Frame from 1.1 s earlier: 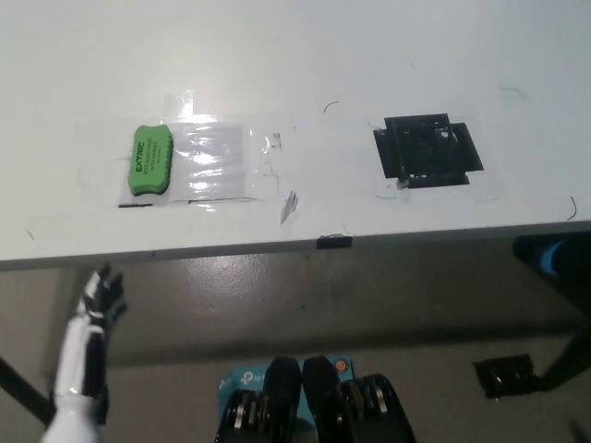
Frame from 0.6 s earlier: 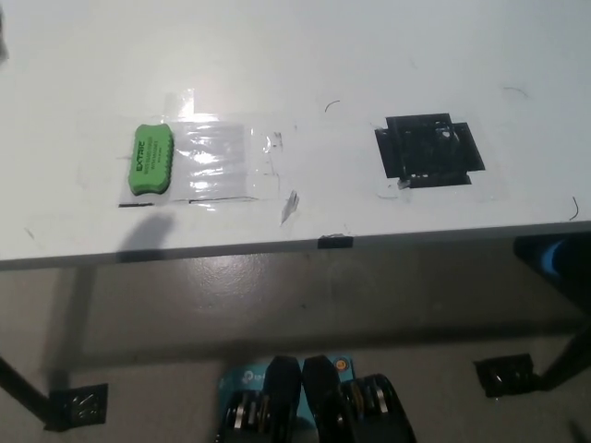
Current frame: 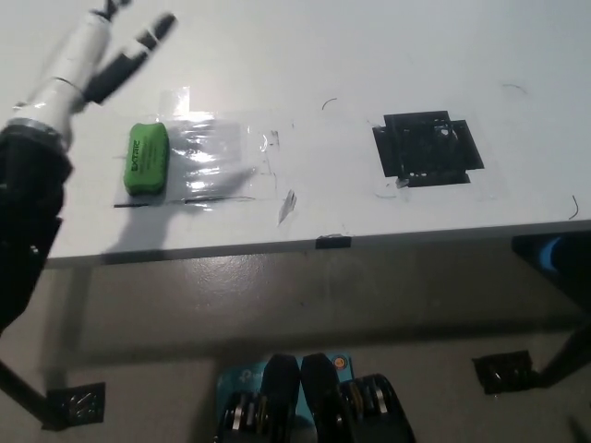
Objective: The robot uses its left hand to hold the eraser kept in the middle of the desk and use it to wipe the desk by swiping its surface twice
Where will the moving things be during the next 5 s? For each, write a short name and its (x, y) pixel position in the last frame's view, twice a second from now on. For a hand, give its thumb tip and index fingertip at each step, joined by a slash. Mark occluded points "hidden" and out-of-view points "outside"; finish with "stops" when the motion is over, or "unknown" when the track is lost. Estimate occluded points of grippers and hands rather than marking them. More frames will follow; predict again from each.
green eraser: (150, 160) (150, 160) (151, 160) (156, 160) (168, 163) (168, 167) (164, 169) (182, 167) (286, 169) (318, 170) (356, 176)
left robot hand: (172, 17)/(127, 0) (212, 129)/(166, 80) (212, 175)/(168, 118) (223, 204)/(176, 149) (236, 201)/(190, 145) (237, 212)/(194, 155) (240, 201)/(188, 155) (260, 187)/(203, 151) (352, 221)/(312, 164) (382, 228)/(344, 166) (423, 240)/(383, 174)

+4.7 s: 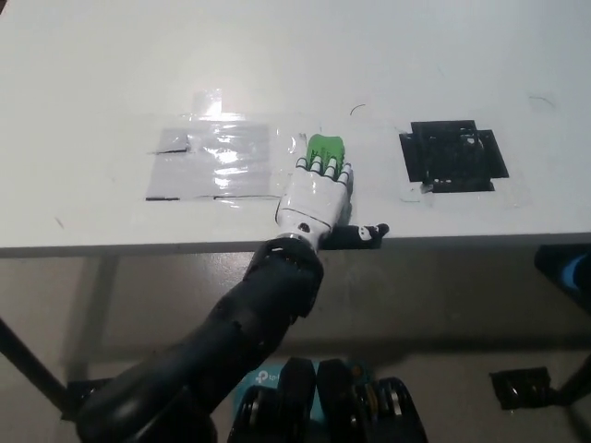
green eraser: (322, 170) (378, 180) (402, 185) (387, 181) (310, 171) (246, 166) (139, 169) (123, 174) (141, 179) stops
left robot hand: (388, 228)/(349, 165) (447, 248)/(406, 180) (470, 256)/(430, 186) (452, 248)/(414, 180) (377, 221)/(334, 164) (314, 208)/(268, 157) (215, 204)/(163, 158) (199, 209)/(146, 162) (207, 147)/(151, 94) (179, 234)/(125, 177) (151, 315)/(105, 261)

